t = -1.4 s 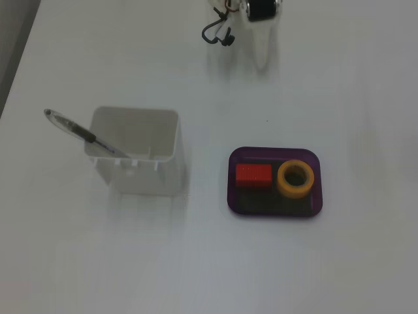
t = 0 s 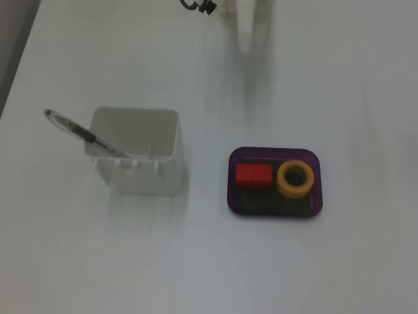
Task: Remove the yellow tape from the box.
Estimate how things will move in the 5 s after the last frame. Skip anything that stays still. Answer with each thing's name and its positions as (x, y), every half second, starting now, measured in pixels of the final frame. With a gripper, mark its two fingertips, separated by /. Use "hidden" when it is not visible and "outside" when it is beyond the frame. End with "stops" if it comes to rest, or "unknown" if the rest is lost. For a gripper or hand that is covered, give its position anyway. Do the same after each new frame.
yellow tape roll: (295, 179) (295, 179) (296, 179) (296, 180) (302, 172) (305, 134) (276, 94) (259, 96) (256, 100) stops
gripper: (247, 57)/(248, 62) (282, 96)/(290, 109) (292, 144)/(300, 158) (291, 163)/(298, 177) (296, 164)/(296, 165) (311, 123)/(312, 123) (278, 80)/(278, 80) (256, 86)/(256, 86) (254, 91)/(254, 91) (254, 89)/(256, 97) (256, 73)/(259, 84)

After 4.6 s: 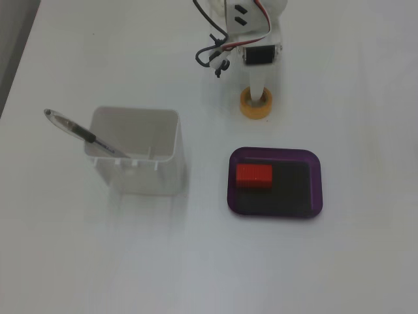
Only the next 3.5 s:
gripper: (254, 86)/(256, 96) (257, 68)/(260, 79) (259, 27)/(262, 34) (256, 33)/(258, 34) (253, 68)/(254, 72) (252, 71)/(252, 72) stops

